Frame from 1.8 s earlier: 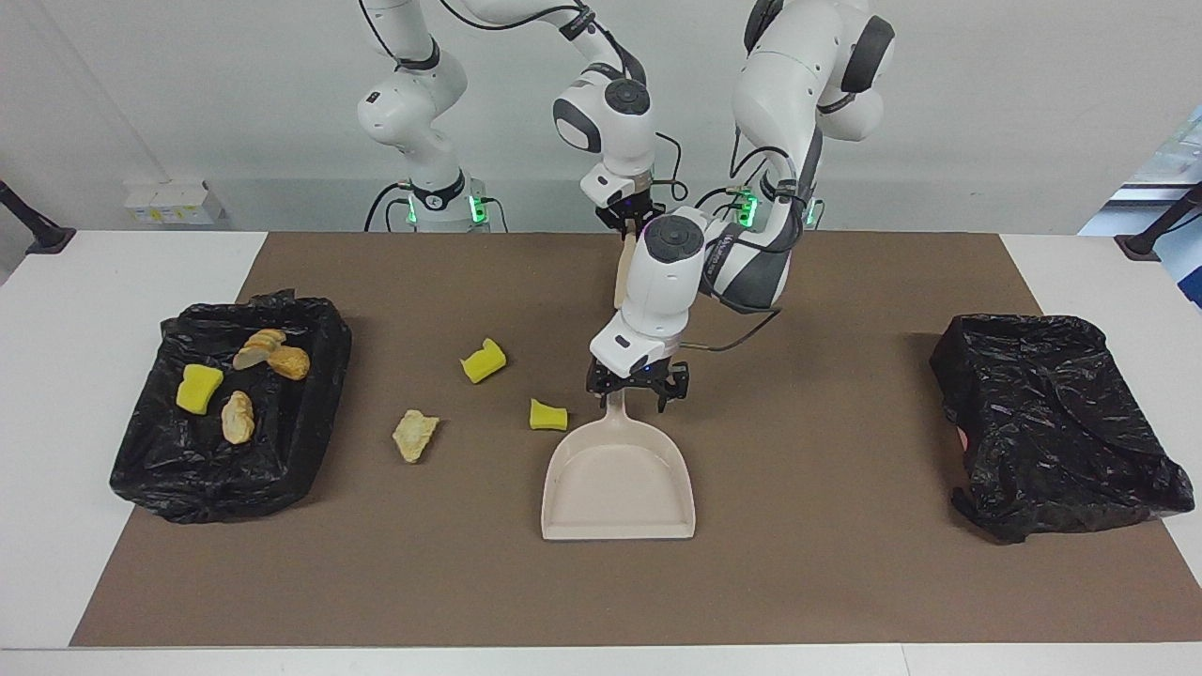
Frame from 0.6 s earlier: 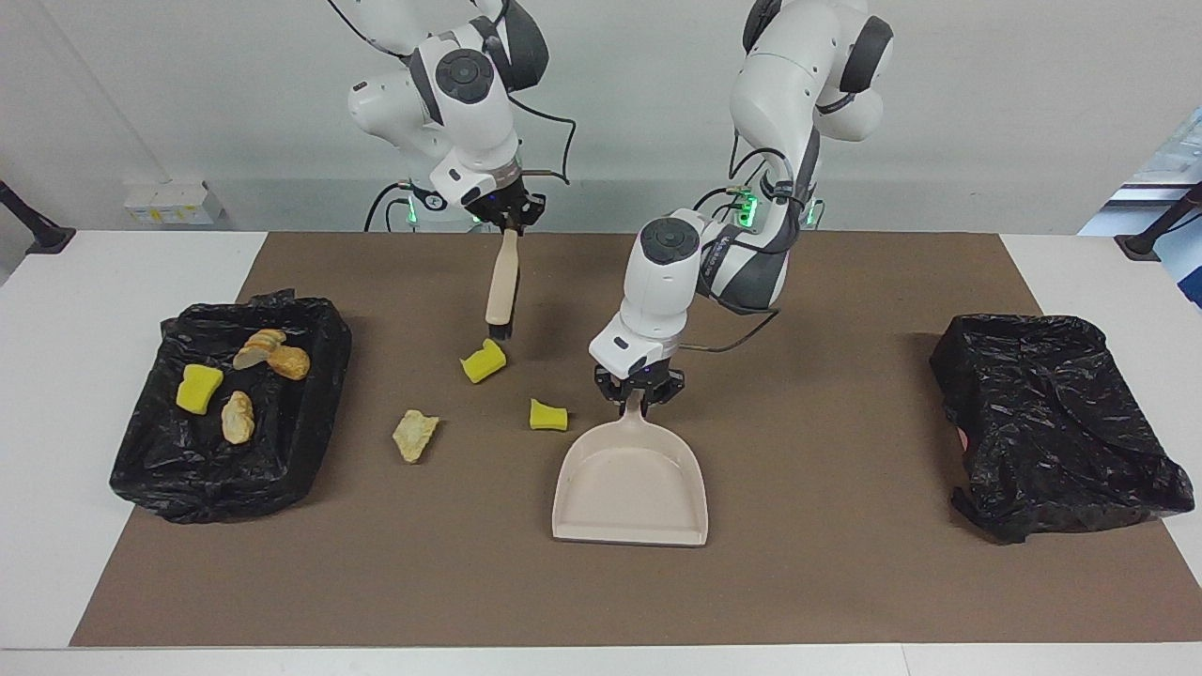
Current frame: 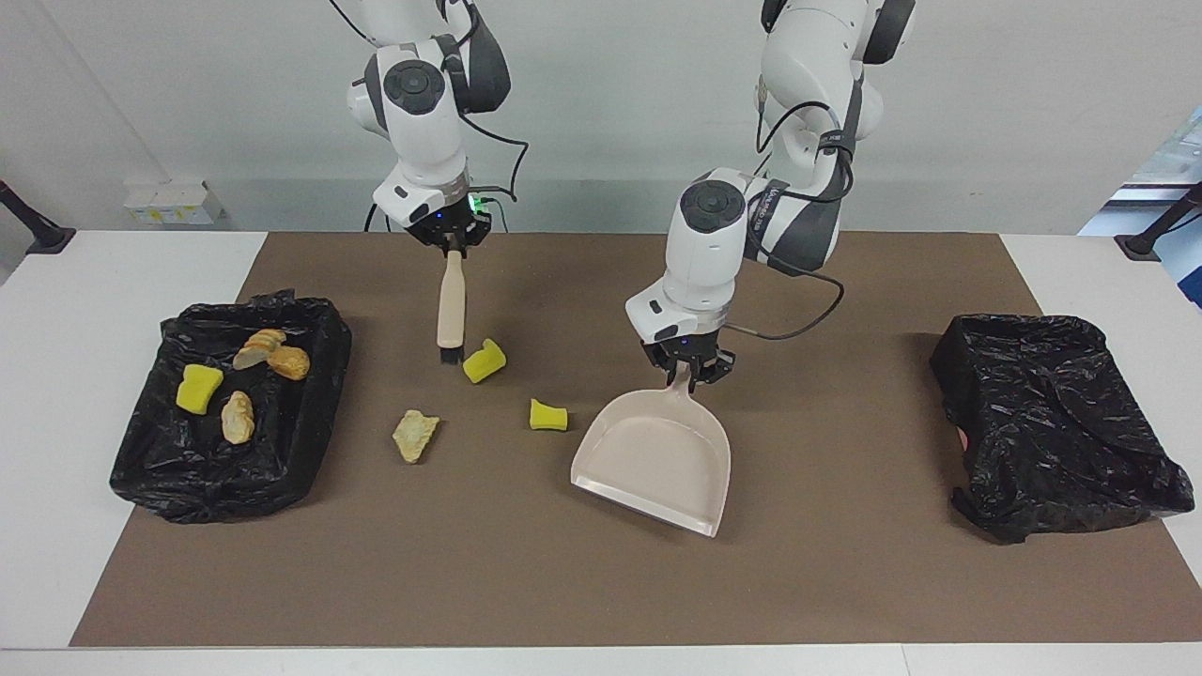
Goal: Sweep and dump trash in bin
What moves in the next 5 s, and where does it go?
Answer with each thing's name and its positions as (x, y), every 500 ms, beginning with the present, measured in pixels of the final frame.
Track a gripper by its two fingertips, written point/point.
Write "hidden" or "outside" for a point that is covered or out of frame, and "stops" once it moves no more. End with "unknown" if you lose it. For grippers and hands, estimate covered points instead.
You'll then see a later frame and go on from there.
beige dustpan: (654, 453) (661, 433) (666, 410) (663, 397) (659, 385) (659, 383) (661, 378) (663, 374) (659, 371) (652, 367) (636, 354)
beige hand brush with black bristles: (451, 302) (412, 348) (383, 392) (378, 425) (396, 430) (468, 415) (555, 388) (614, 368) (580, 357) (521, 345) (453, 336)
small yellow sponge piece: (548, 415) (548, 415) (548, 415) (548, 415) (548, 415) (551, 415) (592, 413) (646, 409) (636, 401) (616, 391) (597, 377)
pale tan food scrap: (415, 434) (415, 434) (415, 434) (415, 434) (420, 431) (483, 409) (570, 381) (640, 366) (638, 363) (626, 357) (610, 344)
robot's left gripper: (673, 383)/(691, 388) (703, 373)/(718, 384) (718, 366)/(729, 379) (713, 354)/(723, 368) (709, 346)/(718, 360) (709, 345)/(718, 358) (711, 342)/(719, 355) (714, 338)/(722, 351) (714, 338)/(722, 351) (704, 334)/(711, 346) (683, 321)/(689, 333)
robot's right gripper: (448, 256)/(462, 256) (408, 299)/(423, 299) (371, 342)/(386, 341) (361, 376)/(376, 375) (377, 380)/(392, 379) (443, 369)/(457, 367) (527, 346)/(539, 343) (593, 326)/(605, 322) (580, 312)/(593, 309) (515, 292)/(529, 291) (448, 284)/(461, 285)

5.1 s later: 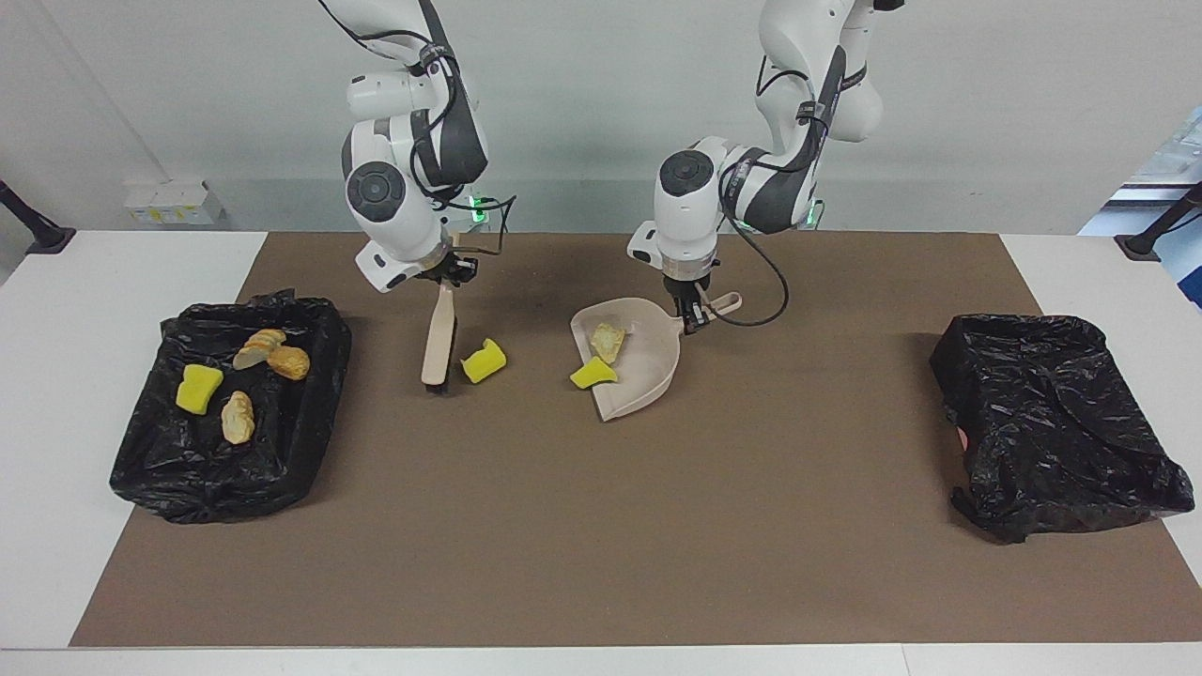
beige dustpan: (633, 351) (635, 349) (636, 348) (637, 347) (640, 347) (651, 349) (688, 357) (749, 361) (868, 354) (997, 339) (1087, 350)
beige hand brush with black bristles: (439, 334) (433, 331) (457, 344) (509, 349) (583, 335) (576, 334) (572, 326) (585, 312) (618, 292) stops
yellow sponge piece: (485, 361) (485, 361) (498, 360) (535, 353) (607, 336) (619, 336) (653, 343) (712, 345) (825, 335) (946, 320) (1026, 332)
small yellow sponge piece: (594, 374) (595, 372) (596, 370) (603, 369) (623, 367) (639, 369) (675, 378) (738, 383) (862, 376) (998, 358) (1086, 368)
pale tan food scrap: (607, 342) (608, 340) (609, 339) (617, 337) (637, 334) (651, 336) (687, 344) (747, 347) (864, 339) (989, 322) (1072, 330)
robot's left gripper: (682, 320)/(689, 333) (684, 319)/(690, 332) (686, 318)/(692, 330) (687, 317)/(693, 330) (688, 318)/(695, 330) (703, 324)/(708, 337) (729, 334)/(735, 348) (805, 338)/(812, 352) (933, 325)/(945, 339) (1069, 300)/(1085, 314) (1166, 301)/(1184, 314)
robot's right gripper: (443, 283)/(457, 284) (441, 285)/(453, 286) (449, 304)/(461, 305) (508, 307)/(520, 307) (579, 294)/(591, 292) (569, 290)/(581, 288) (542, 286)/(554, 284) (581, 270)/(594, 269) (608, 256)/(619, 256) (608, 254)/(623, 253) (584, 244)/(632, 243)

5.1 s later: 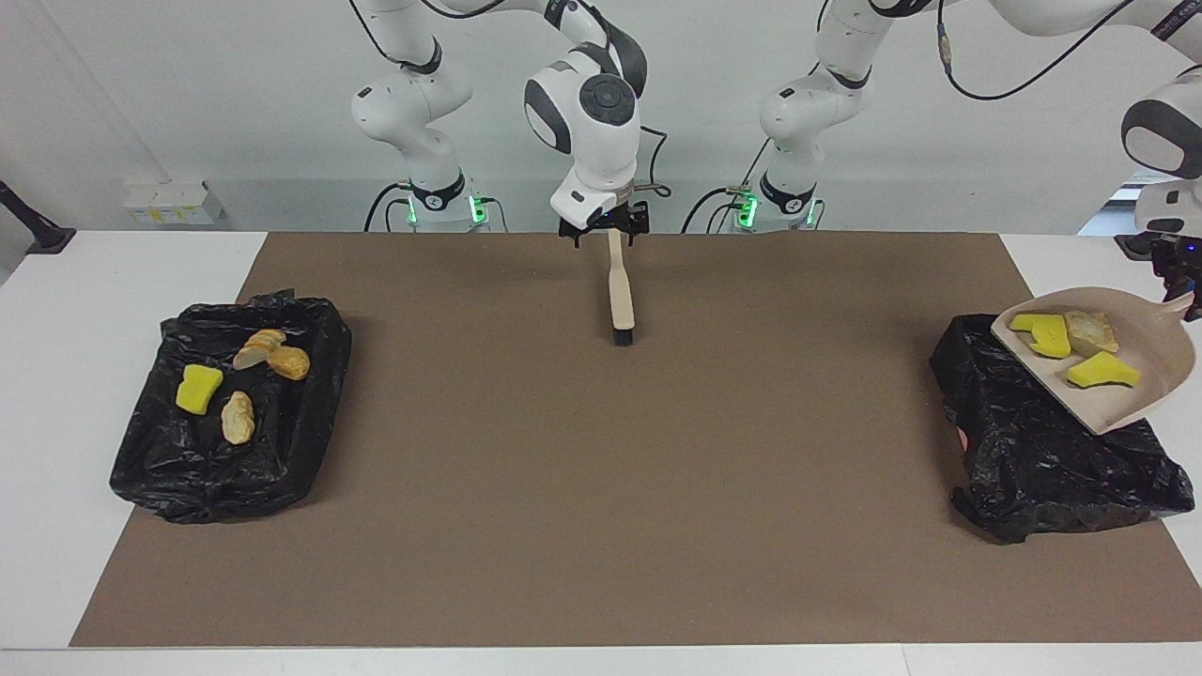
beige dustpan: (1104, 353) (1128, 351) (1143, 329) (1137, 321) (1017, 362) (885, 414) (769, 453) (699, 453) (668, 453) (643, 453) (636, 452)
yellow sponge piece: (1040, 334) (1040, 336) (1000, 344) (990, 347) hidden hidden (990, 347) stops
pale tan food scrap: (1087, 332) (1089, 332) (1040, 349) (1027, 355) hidden hidden (1027, 355) stops
robot's left gripper: (1177, 300)/(1196, 314) outside outside outside (1074, 302)/(1093, 315) (903, 348)/(922, 358) (781, 383)/(800, 389) (697, 381)/(716, 384) (660, 376)/(678, 377) (636, 383)/(654, 385) (626, 387)/(644, 388)
robot's right gripper: (577, 245)/(626, 244) (512, 250)/(568, 243) (414, 264)/(476, 252) (322, 268)/(389, 259) (288, 251)/(357, 246) stops

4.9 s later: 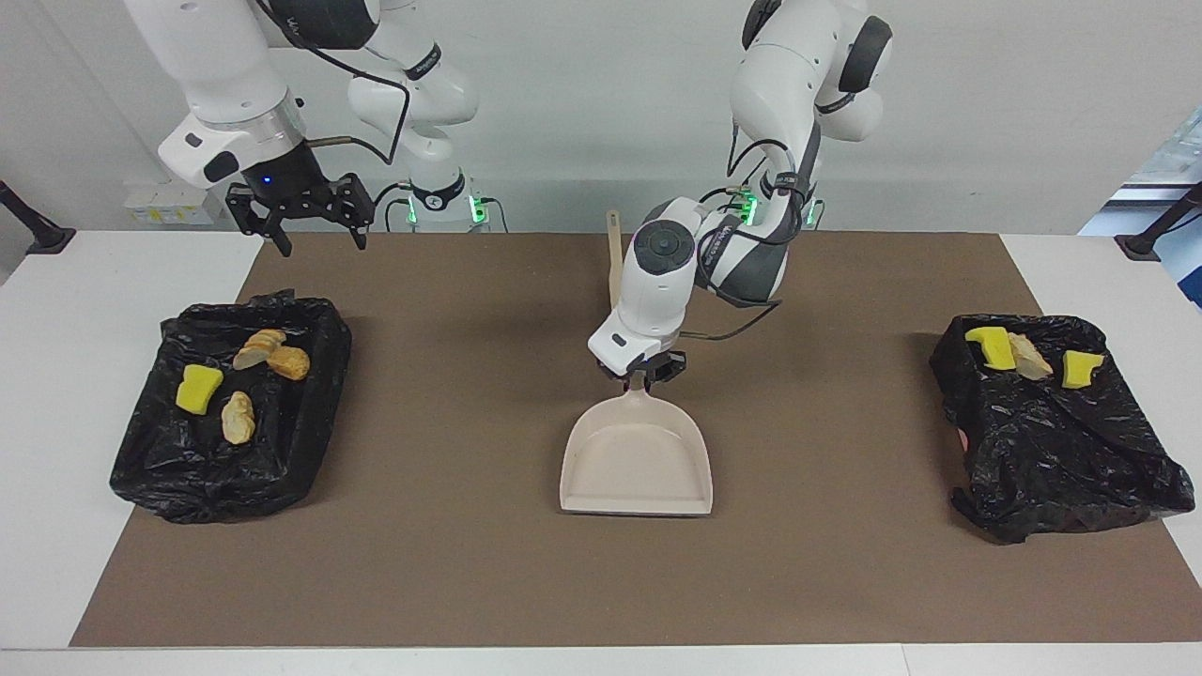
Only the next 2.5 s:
robot's left gripper: (627, 387)/(644, 388) (618, 386)/(650, 388) (683, 383)/(739, 379) (834, 314)/(898, 310) (912, 237)/(983, 239) (937, 224)/(1010, 227)

